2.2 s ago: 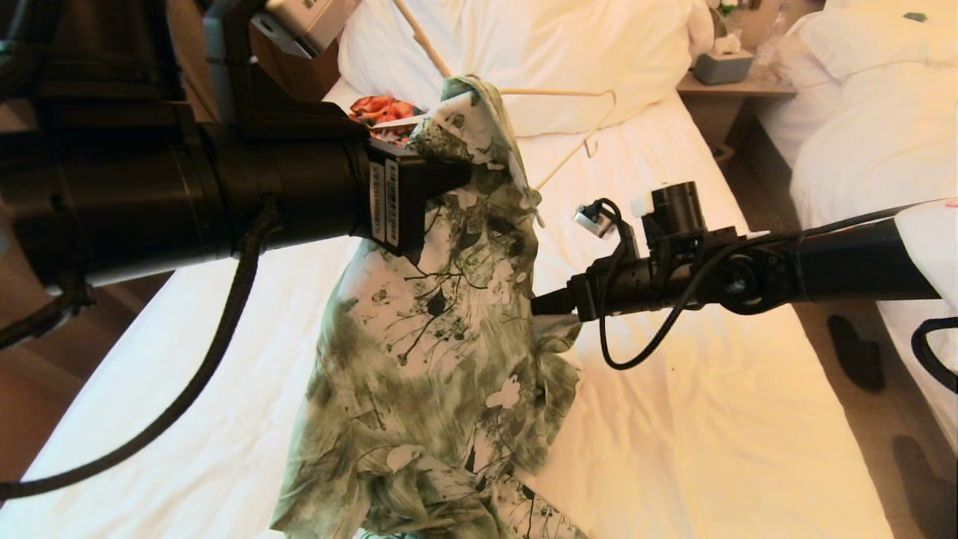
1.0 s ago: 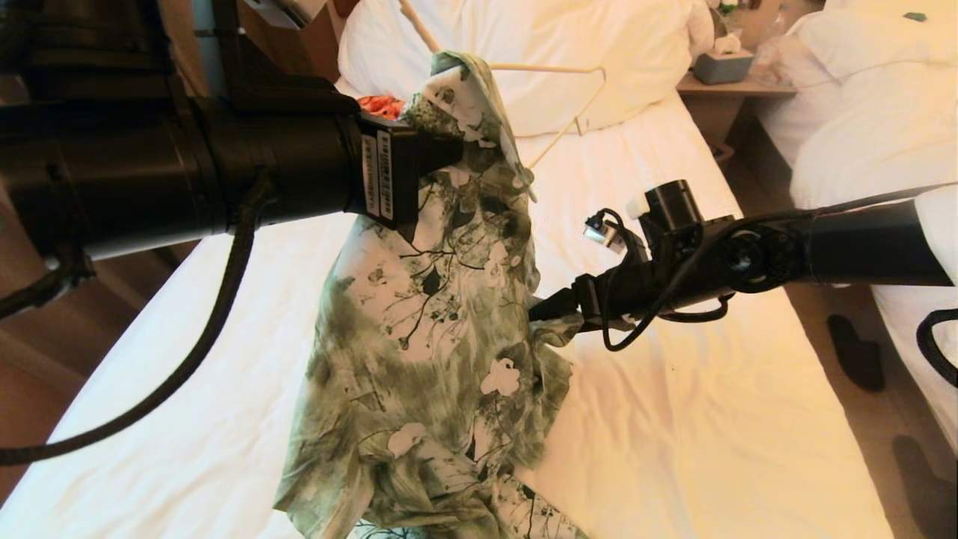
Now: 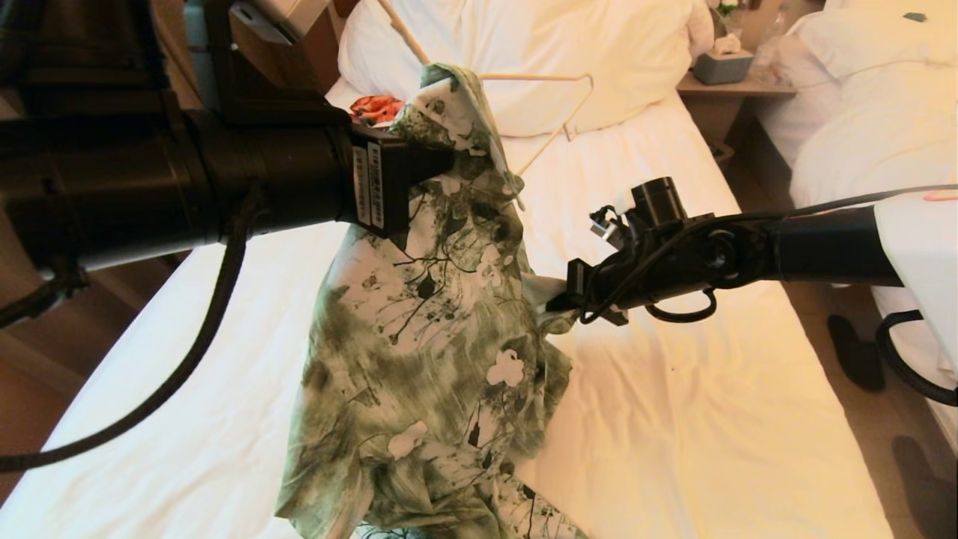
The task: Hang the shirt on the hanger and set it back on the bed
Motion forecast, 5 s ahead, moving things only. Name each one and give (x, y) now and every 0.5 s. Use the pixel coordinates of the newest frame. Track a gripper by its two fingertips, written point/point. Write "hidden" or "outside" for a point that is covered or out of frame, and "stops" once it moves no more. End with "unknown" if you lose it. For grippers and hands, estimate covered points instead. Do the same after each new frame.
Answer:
green floral shirt: (430, 347) (437, 373) (445, 399) (453, 424) (468, 430) (477, 435) (483, 437) (487, 436) (482, 430) (462, 422) (451, 422)
beige wire hanger: (460, 127) (467, 180) (475, 232) (482, 284) (484, 314) (481, 337) (480, 355) (484, 364) (485, 357) (474, 330) (450, 323)
robot's left gripper: (445, 160)/(450, 162) (443, 225)/(448, 227) (458, 262)/(462, 264) (465, 312)/(470, 315) (469, 343)/(473, 346) (461, 371)/(465, 374) (462, 401)/(466, 405) (464, 405)/(468, 409) (462, 395)/(466, 399) (452, 362)/(456, 365) (417, 354)/(422, 357)
robot's right gripper: (548, 312)/(549, 312) (568, 302)/(569, 302) (574, 299)/(575, 300) (580, 296)/(581, 296) (586, 303)/(587, 304) (585, 298)/(586, 299) (582, 295)/(583, 295) (583, 286)/(584, 287) (583, 273)/(585, 274) (578, 257)/(580, 258) (590, 254)/(591, 255)

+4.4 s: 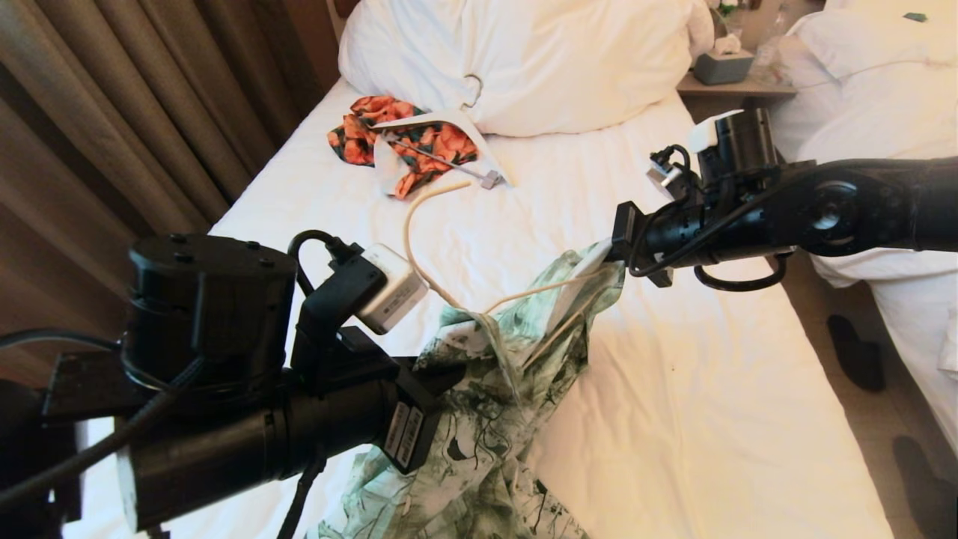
green floral shirt: (464, 422) (453, 422) (443, 420) (430, 415) (418, 415) (413, 417) (410, 420) (412, 418) (416, 415) (412, 410) (406, 405)
beige wire hanger: (479, 331) (455, 324) (435, 318) (427, 310) (407, 311) (408, 316) (412, 322) (407, 315) (412, 315) (408, 311) (397, 299)
robot's left gripper: (455, 367)/(459, 371) (425, 352)/(429, 356) (396, 354)/(401, 358) (384, 343)/(388, 347) (355, 338)/(360, 342) (356, 338)/(360, 342) (352, 334)/(357, 338) (342, 334)/(347, 338) (345, 337)/(350, 341) (340, 326)/(345, 329) (323, 312)/(328, 315)
robot's right gripper: (581, 261)/(582, 261) (588, 254)/(590, 255) (582, 249)/(583, 249) (576, 248)/(577, 249) (591, 252)/(592, 253) (569, 260)/(570, 261) (553, 284)/(554, 284) (576, 275)/(577, 276) (593, 273)/(595, 274) (581, 267)/(583, 267) (566, 257)/(568, 258)

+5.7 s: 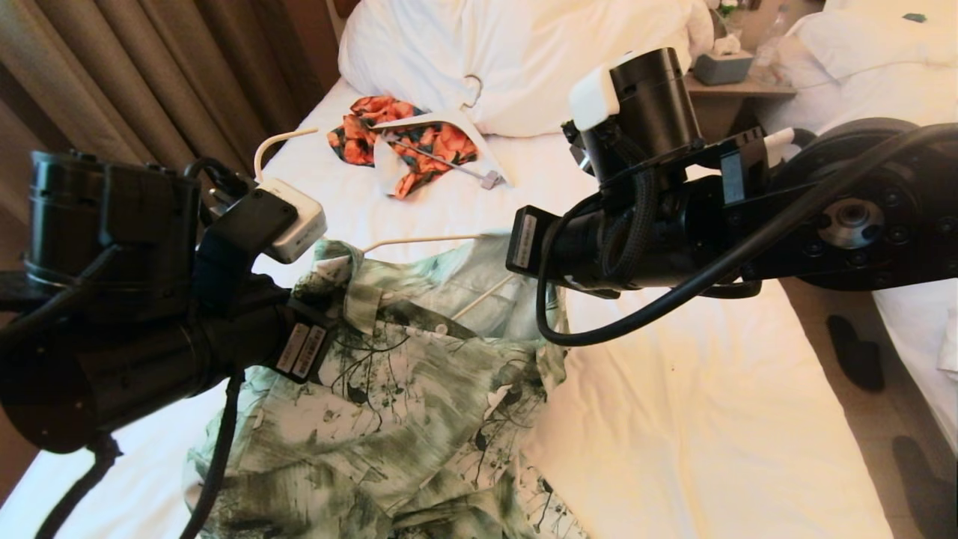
green floral shirt: (397, 398) (418, 405) (439, 412) (457, 416) (466, 406) (471, 400) (468, 384) (463, 364) (454, 360) (457, 359) (478, 368)
beige wire hanger: (386, 283) (417, 294) (448, 305) (487, 294) (492, 279) (494, 255) (498, 222) (484, 184) (473, 164) (476, 161) (509, 185)
robot's left gripper: (316, 298)/(321, 301) (362, 313)/(367, 316) (399, 329)/(404, 332) (461, 314)/(466, 317) (468, 302)/(473, 304) (476, 281)/(481, 283) (488, 254)/(493, 256) (478, 225)/(484, 227) (465, 208)/(471, 210) (466, 212)/(472, 214) (504, 236)/(510, 237)
robot's right gripper: (517, 266)/(519, 267) (505, 264)/(507, 264) (503, 263)/(505, 263) (490, 258)/(492, 258) (499, 263)/(501, 263) (499, 269)/(501, 269) (472, 256)/(537, 260) (480, 308)/(576, 297) (514, 330)/(618, 310) (592, 96)/(601, 102) (578, 6)/(580, 8)

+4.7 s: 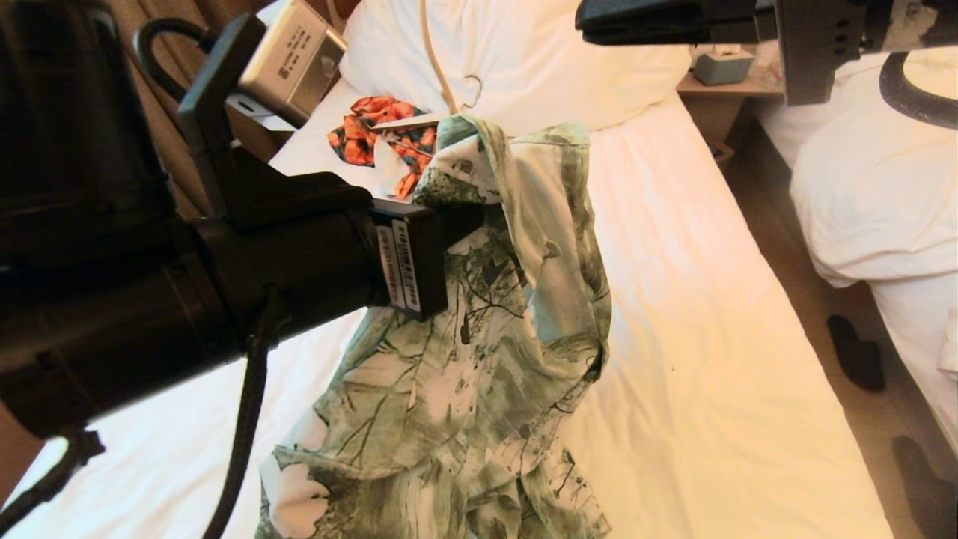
green floral shirt: (460, 359) (486, 371) (498, 374) (503, 372) (504, 370) (502, 367) (506, 364) (518, 361) (541, 343) (578, 312) (606, 286)
beige wire hanger: (479, 162) (522, 194) (539, 203) (549, 200) (554, 195) (553, 191) (556, 191) (561, 195) (592, 174) (645, 132) (676, 106)
robot's left gripper: (473, 215)/(478, 216) (515, 244)/(521, 246) (527, 251)/(533, 253) (534, 250)/(540, 252) (542, 249)/(549, 251) (544, 250)/(550, 253) (536, 223)/(564, 231) (506, 224)/(587, 252) (449, 197)/(549, 228) (353, 201)/(451, 236) (283, 231)/(334, 249)
robot's right gripper: (579, 26)/(581, 28) outside/(587, 24) outside/(574, 87) outside/(546, 101) (466, 3)/(517, 66) (485, 32)/(491, 41) (488, 35)/(495, 43) (496, 8)/(502, 17) outside outside outside

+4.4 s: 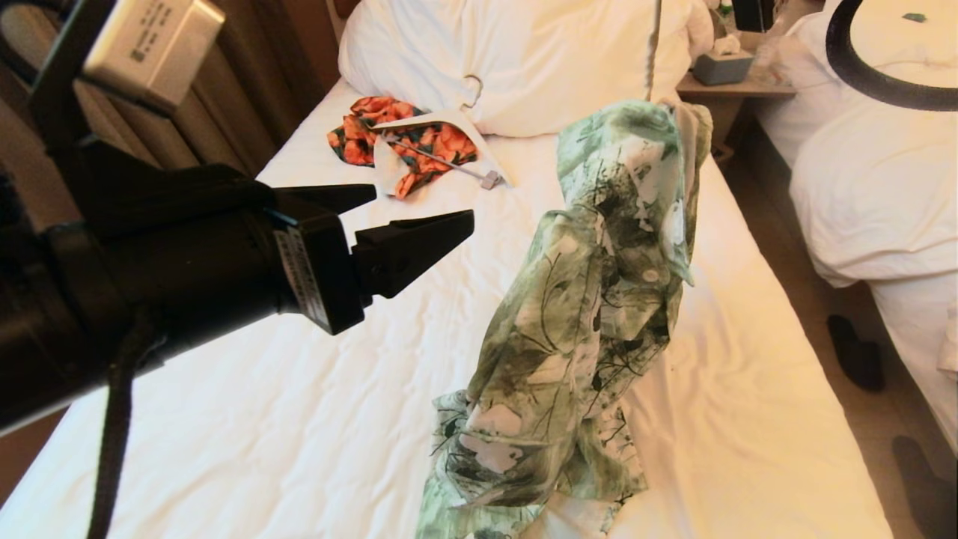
green floral shirt: (572, 317) (600, 292) (629, 266) (646, 252) (641, 265) (635, 285) (627, 300) (624, 302) (625, 295) (641, 261) (659, 229)
beige wire hanger: (639, 138) (670, 111) (701, 85) (717, 75) (707, 97) (693, 124) (680, 145) (681, 150) (686, 139) (706, 89) (728, 44)
robot's left gripper: (371, 191)/(472, 225) (292, 227)/(354, 247) (314, 277)/(316, 278) (364, 276)/(366, 276) (479, 255)/(481, 256) (599, 261)/(601, 262) (690, 236)/(692, 236) (709, 237)/(712, 237) (706, 256)/(708, 256) (589, 275)/(591, 275) (404, 363)/(405, 363)

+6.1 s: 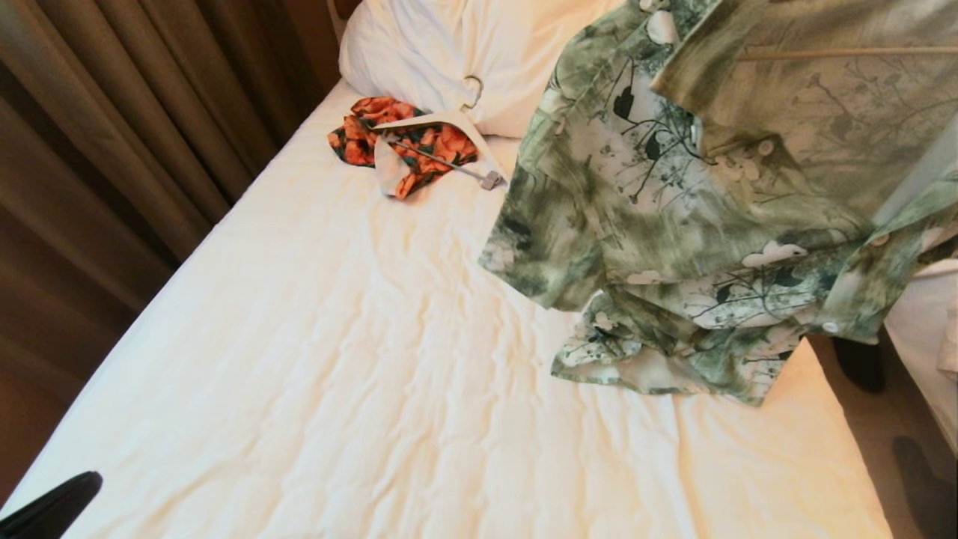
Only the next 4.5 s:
green floral shirt: (737, 172) (732, 174) (735, 168) (740, 159) (744, 163) (744, 190) (737, 220) (731, 239) (727, 250) (724, 259)
beige wire hanger: (808, 27) (804, 38) (813, 30) (828, 20) (830, 20) (810, 41) (782, 83) (762, 112) (748, 130) (737, 145)
robot's left gripper: (97, 481)/(99, 482) (66, 492)/(68, 492) (44, 499)/(46, 499) (31, 504)/(33, 504) (29, 503)/(31, 503) outside (14, 455)/(16, 455) (158, 323)/(159, 323) (377, 247)/(379, 247) (483, 223)/(522, 232)

